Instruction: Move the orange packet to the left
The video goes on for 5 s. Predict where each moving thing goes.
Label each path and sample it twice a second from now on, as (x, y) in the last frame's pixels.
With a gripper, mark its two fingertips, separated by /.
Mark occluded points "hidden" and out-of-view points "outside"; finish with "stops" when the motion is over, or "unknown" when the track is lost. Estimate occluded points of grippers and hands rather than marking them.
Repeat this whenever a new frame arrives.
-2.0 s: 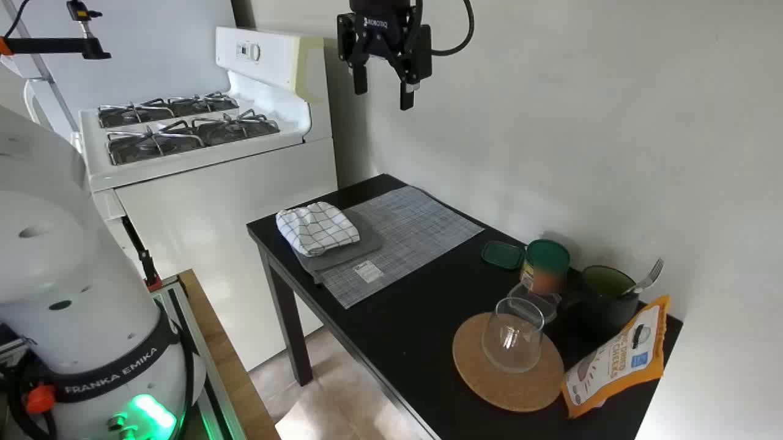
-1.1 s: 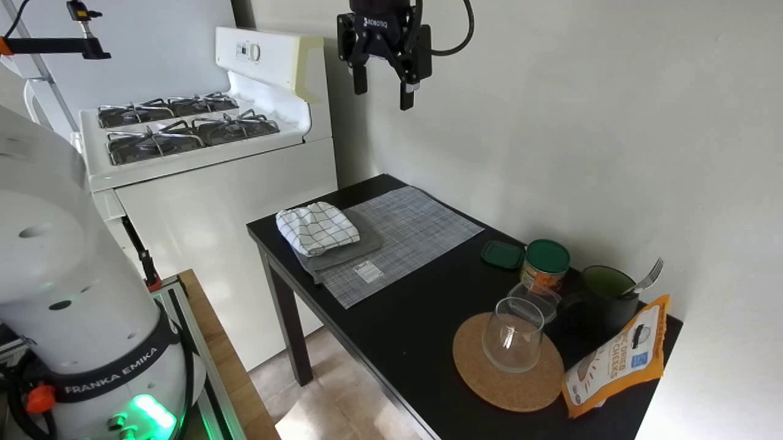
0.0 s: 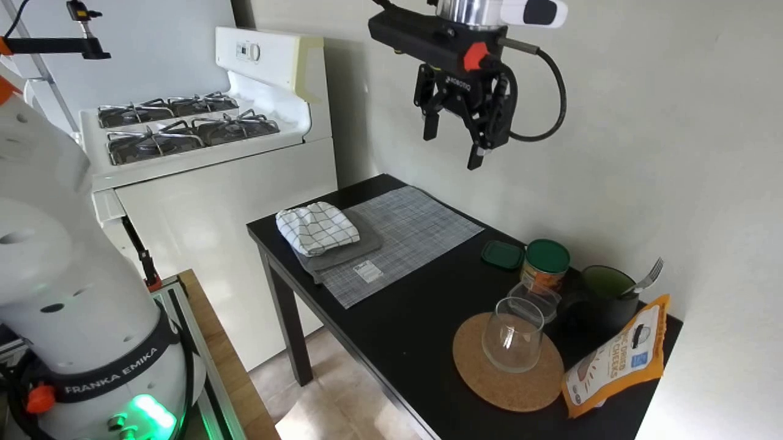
orange and white packet: (620, 361) (620, 361) (620, 361) (620, 361) (620, 361) (620, 361) (620, 361) (620, 361) (620, 361) (627, 368) (639, 379)
gripper: (474, 168)/(432, 142) (521, 222)/(474, 186) (531, 224)/(481, 187) (701, 236)/(599, 214) outside/(659, 257) outside/(659, 248) (754, 295)/(648, 268) (738, 324)/(644, 291) (706, 331)/(630, 302) (674, 334)/(647, 324) (668, 337)/(665, 336)

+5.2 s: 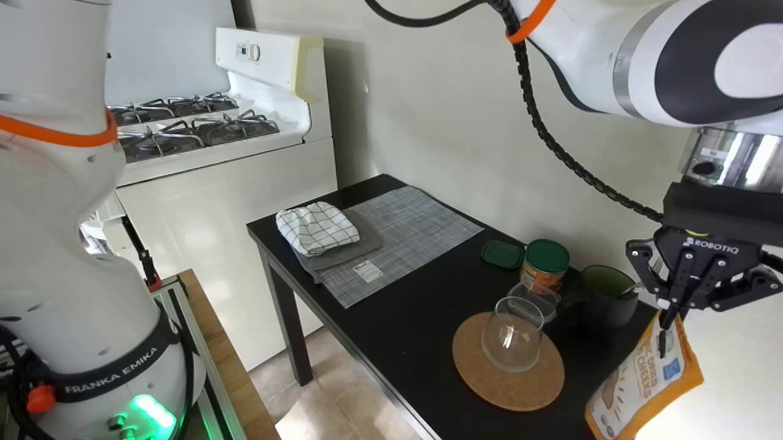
orange and white packet: (644, 384) (668, 347) (633, 230) (602, 211) (546, 165) (484, 123) (456, 112) (427, 118) (394, 138) (395, 153) (400, 167)
gripper: (673, 330)/(670, 329) (685, 279)/(682, 278) (633, 168)/(630, 169) (596, 145)/(595, 146) (564, 118)/(563, 118) (473, 80)/(472, 80) (452, 72)/(451, 73) (418, 84)/(418, 85) (382, 107)/(381, 108) (396, 123)/(396, 124) (392, 139)/(391, 140)

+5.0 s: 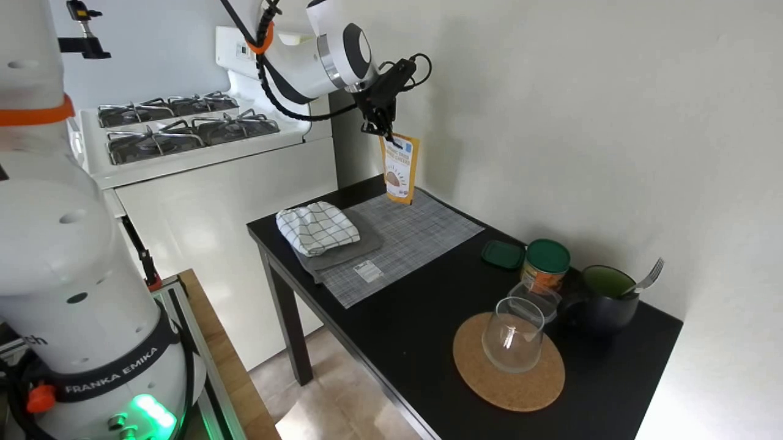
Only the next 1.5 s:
gripper: (392, 139)/(391, 140) (386, 152)/(385, 152) (385, 148)/(378, 156) (382, 114)/(367, 135)

